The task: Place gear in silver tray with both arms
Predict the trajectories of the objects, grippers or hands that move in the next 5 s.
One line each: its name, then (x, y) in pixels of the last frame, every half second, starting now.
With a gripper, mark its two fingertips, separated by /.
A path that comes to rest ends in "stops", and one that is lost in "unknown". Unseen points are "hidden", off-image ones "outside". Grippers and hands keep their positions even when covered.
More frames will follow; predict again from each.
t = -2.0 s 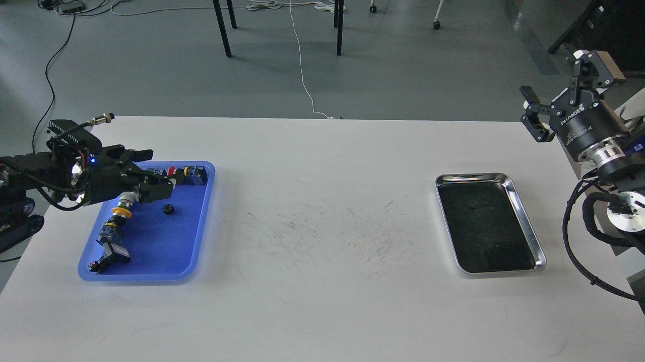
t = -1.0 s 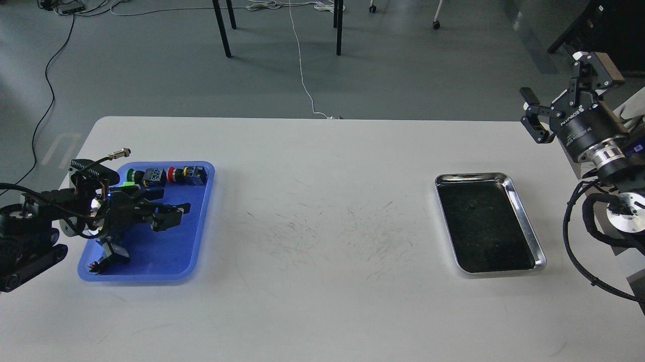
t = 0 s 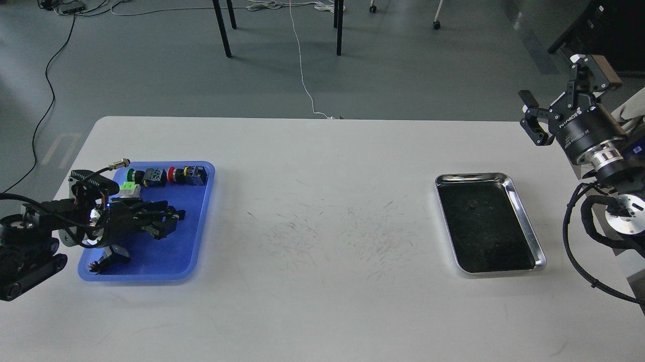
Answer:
small black gear: (168, 209) hidden hidden hidden hidden hidden hidden hidden hidden hidden (368, 233)
robot's left gripper: (184, 212)/(169, 205) (181, 214)/(172, 209) (170, 213)/(167, 211) (186, 154)/(183, 153) (295, 146)/(293, 145) (370, 182)/(368, 179) (365, 189)/(363, 186) (376, 216)/(373, 212) (380, 240)/(374, 232) (385, 238)/(374, 227) (407, 185)/(381, 173)
robot's right gripper: (562, 49)/(524, 88) (562, 50)/(524, 88) (561, 53)/(524, 91) (573, 46)/(533, 84) (595, 55)/(554, 90) (594, 61)/(555, 95) (595, 59)/(557, 94) (586, 65)/(551, 100) (587, 65)/(551, 100) (583, 66)/(548, 101) (580, 62)/(546, 98)

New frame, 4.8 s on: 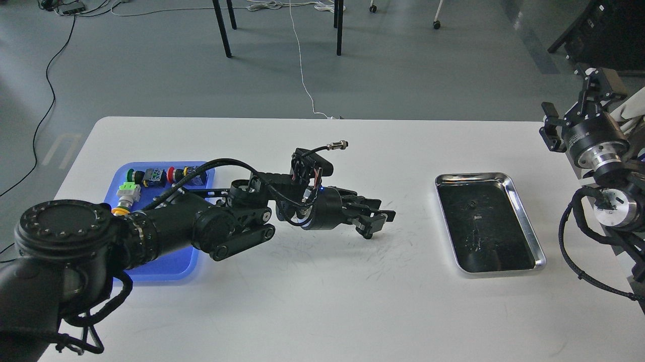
robot's left gripper: (394, 220)/(378, 208) (365, 120)/(337, 120) (264, 53)/(244, 74) (180, 43)/(185, 80) (143, 46)/(159, 85) (98, 51)/(131, 87) (92, 69)/(130, 101) (86, 73)/(125, 105) (83, 76)/(122, 108) (79, 79)/(118, 110) (74, 77)/(113, 109)
robot's right gripper: (580, 64)/(547, 100) (574, 49)/(542, 87) (551, 10)/(528, 54) (464, 43)/(474, 77) (419, 100)/(446, 105) (396, 157)/(420, 141) (394, 220)/(410, 190) (379, 244)/(393, 216) (366, 242)/(378, 218) (369, 248)/(377, 231) (367, 246)/(373, 234)

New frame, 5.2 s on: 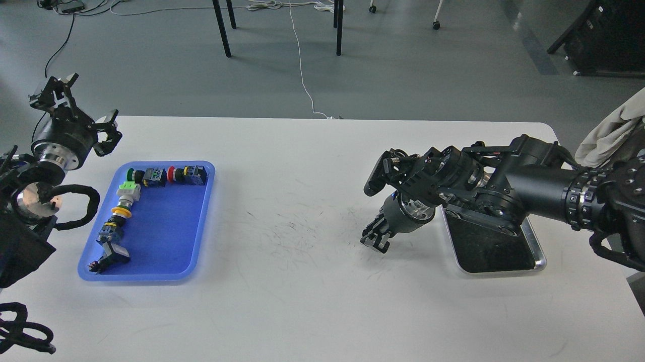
small black gear: (368, 233) hidden hidden hidden hidden hidden (493, 248) stops
robot's left gripper: (73, 77)/(112, 108) (72, 77)/(112, 109) (72, 82)/(111, 113) (77, 89)/(115, 120) (75, 91)/(113, 122) (75, 91)/(113, 122) (75, 94)/(113, 124) (75, 94)/(113, 125) (71, 100)/(109, 131) (93, 75)/(128, 109) (141, 56)/(171, 93)
robot's right gripper: (367, 244)/(372, 235) (371, 236)/(372, 236) (420, 193)/(420, 192) (473, 217)/(474, 216) (495, 239)/(495, 238) (488, 245)/(501, 228) (462, 206)/(485, 187) (439, 84)/(462, 92) (534, 11)/(531, 46) (524, 13)/(511, 53) (518, 14)/(495, 56)

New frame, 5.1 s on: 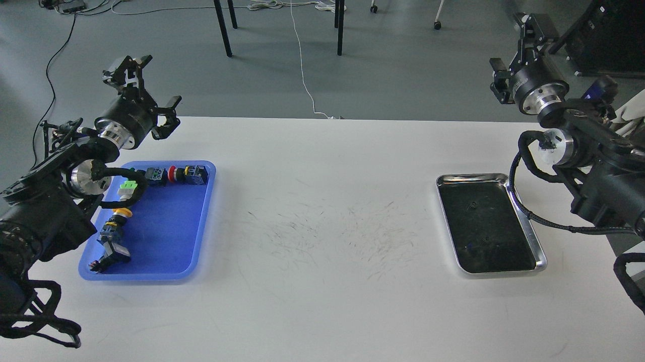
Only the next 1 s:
robot's left gripper: (149, 58)/(178, 94) (168, 57)/(195, 93) (168, 55)/(195, 91)
robot's right gripper: (518, 14)/(495, 56) (512, 22)/(488, 62) (517, 41)/(485, 78)

